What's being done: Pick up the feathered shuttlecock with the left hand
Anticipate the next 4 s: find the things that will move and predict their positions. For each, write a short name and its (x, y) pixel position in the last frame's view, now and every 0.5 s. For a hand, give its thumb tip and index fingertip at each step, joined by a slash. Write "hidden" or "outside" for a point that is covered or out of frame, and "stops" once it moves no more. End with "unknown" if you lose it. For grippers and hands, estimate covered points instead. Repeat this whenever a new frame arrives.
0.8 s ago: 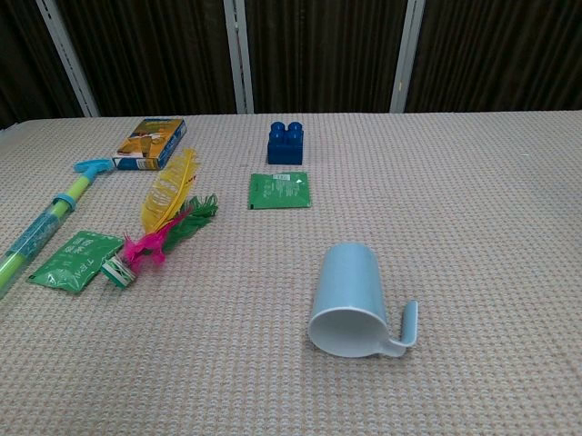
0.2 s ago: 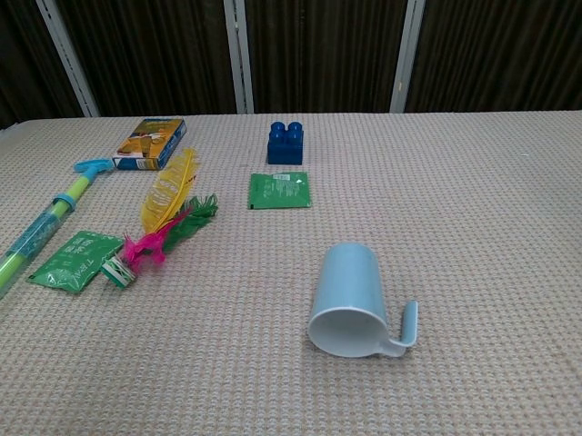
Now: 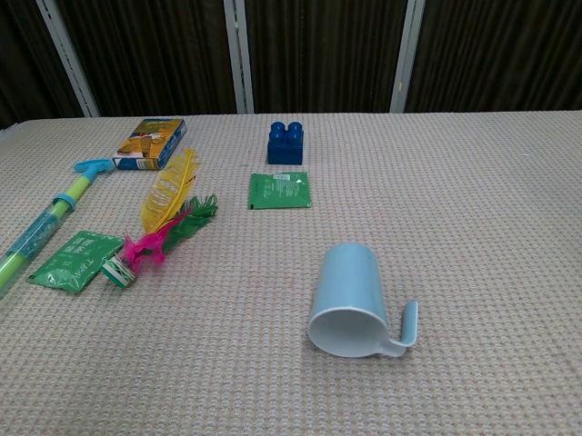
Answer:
colorful feathered shuttlecock: (164, 221) (164, 221) (164, 221) (164, 221) (163, 220) (155, 220) (128, 232) (95, 248) (82, 245)
left robot hand: outside outside (96, 189)/(91, 162) (147, 198)/(139, 169) (182, 203)/(168, 170) (182, 199)/(165, 177) (144, 197)/(123, 199) (80, 210)/(68, 180) (41, 226)/(60, 128)

